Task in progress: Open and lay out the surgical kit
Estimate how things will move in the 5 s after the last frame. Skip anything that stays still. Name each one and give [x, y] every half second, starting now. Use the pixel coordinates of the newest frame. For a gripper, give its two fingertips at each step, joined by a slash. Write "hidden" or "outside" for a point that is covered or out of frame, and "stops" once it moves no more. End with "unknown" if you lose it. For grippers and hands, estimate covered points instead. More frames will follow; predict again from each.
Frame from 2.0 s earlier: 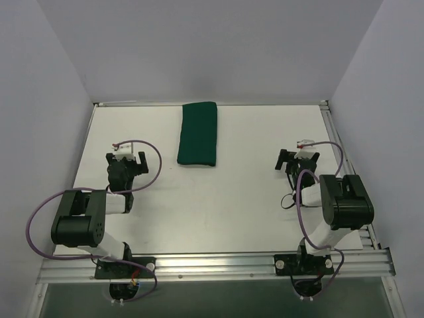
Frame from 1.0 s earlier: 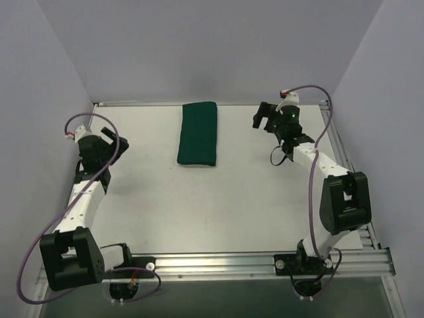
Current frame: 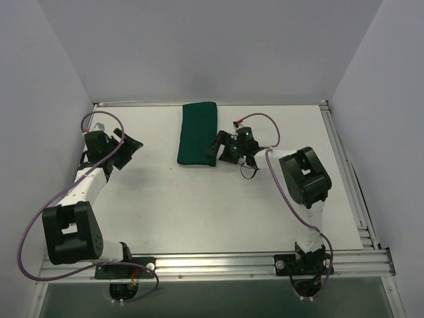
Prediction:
dark green cloth surgical wrap: [198, 134] [198, 134] [199, 134] [201, 139] [202, 142] [203, 141] [207, 139] [213, 140] [228, 142] stops
robot's left gripper: [131, 157]/[142, 144] [140, 161]/[152, 149] [143, 161]/[153, 151] [165, 167]/[173, 159] [179, 175]/[188, 167] [184, 170]/[188, 166] [198, 150]/[199, 150] [235, 142]/[236, 142] [256, 157]/[264, 164] [218, 140]/[237, 145] [188, 158]/[204, 155]
robot's right gripper: [206, 154]/[219, 158] [205, 161]/[214, 165] [210, 162]/[213, 164] [211, 164]/[212, 165] [213, 172]/[214, 173] [215, 173]/[222, 175] [232, 162]/[239, 164] [270, 152]/[277, 157] [286, 166]/[292, 172] [279, 170]/[286, 175] [256, 156]/[259, 157]

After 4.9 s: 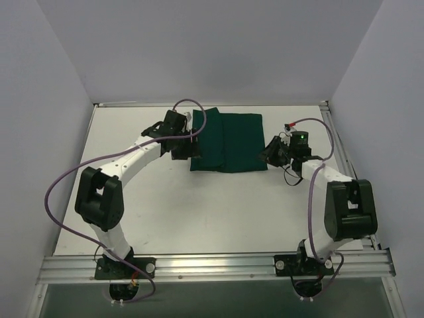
dark green cloth surgical wrap: [229, 142] [229, 142] [229, 141] [229, 140] [212, 141] [197, 142] stops
robot's left gripper: [188, 157]/[202, 155] [194, 163]/[209, 159] [201, 165]/[210, 162] [206, 162]/[206, 162] [178, 136]/[178, 136] [121, 176]/[134, 160] [129, 145]/[146, 134] [151, 148]/[168, 139] [158, 147]/[174, 139] [141, 145]/[157, 133] [128, 139]/[141, 127]
robot's right gripper: [258, 157]/[260, 158] [253, 153]/[258, 156] [253, 153]/[258, 156] [255, 159]/[256, 159] [257, 161]/[257, 161] [256, 160]/[256, 160] [252, 135]/[260, 138] [253, 121]/[261, 124] [256, 124]/[262, 126] [255, 121]/[260, 122] [252, 116]/[260, 118]

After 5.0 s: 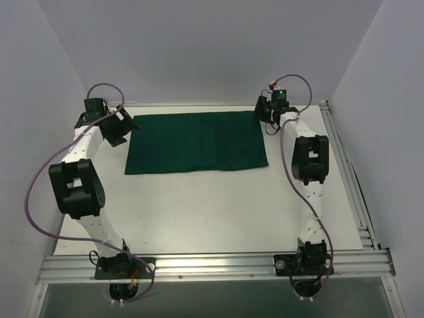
robot's left gripper: [126, 140]/[140, 127] [135, 144]/[148, 132] [140, 155]/[153, 142] [138, 148]/[151, 135] [139, 150]/[152, 138] [140, 150]/[153, 138] [140, 151]/[152, 138] [140, 153]/[153, 141] [141, 156]/[153, 143] stops
robot's right gripper: [252, 116]/[260, 118] [252, 111]/[260, 113] [255, 115]/[262, 117] [253, 117]/[259, 118] [246, 108]/[255, 109] [249, 116]/[257, 117] [252, 118]/[255, 119] [250, 119]/[255, 120] [253, 118]/[253, 118] [251, 106]/[251, 106] [249, 112]/[250, 112]

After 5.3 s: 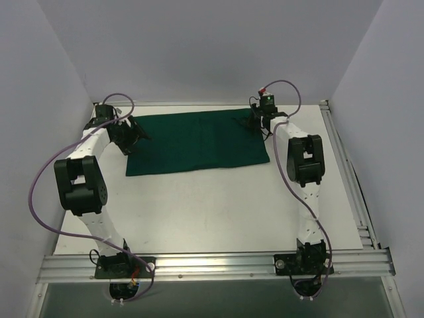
robot's left gripper: [140, 151]/[151, 139] [138, 143]/[149, 131] [137, 145]/[149, 133] [137, 143]/[148, 131] [136, 141]/[147, 129] [135, 142]/[146, 130] [132, 141]/[144, 128] [123, 128]/[135, 119] [130, 137]/[140, 127] [131, 137]/[141, 127] [133, 137]/[143, 126]
robot's right gripper: [246, 124]/[247, 124] [244, 116]/[245, 116] [242, 122]/[243, 122] [240, 141]/[240, 141] [239, 143]/[239, 143] [239, 147]/[240, 147] [238, 139]/[238, 139] [243, 126]/[243, 126] [246, 121]/[248, 121] [251, 110]/[258, 113] [248, 109]/[258, 112]

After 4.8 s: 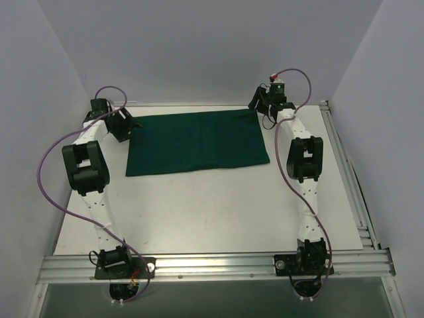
robot's left gripper: [133, 136]/[142, 126] [134, 137]/[143, 126] [136, 137]/[145, 127] [137, 137]/[146, 127] [137, 137]/[146, 127] [136, 134]/[144, 124] [134, 133]/[142, 123] [135, 133]/[142, 123] [135, 133]/[143, 122] [173, 112]/[182, 106] [224, 123]/[232, 119]
robot's right gripper: [249, 106]/[258, 109] [249, 114]/[256, 115] [249, 114]/[256, 115] [249, 116]/[253, 116] [250, 114]/[250, 114] [244, 107]/[244, 107] [243, 125]/[243, 125] [242, 129]/[245, 129] [242, 135]/[247, 137] [242, 135]/[246, 137] [244, 138]/[247, 139]

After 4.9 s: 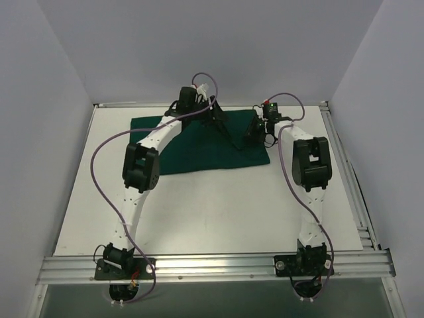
robot's left gripper: [221, 121]/[229, 117] [238, 135]/[245, 132] [238, 138]/[244, 134] stops
robot's right gripper: [244, 137]/[247, 139] [246, 135]/[248, 136] [248, 101]/[252, 103] [245, 116]/[251, 118] [247, 111]/[255, 113] [248, 114]/[255, 117] [250, 114]/[258, 116] [246, 112]/[254, 114] [247, 113]/[254, 115] [247, 115]/[254, 117] [247, 117]/[254, 118]

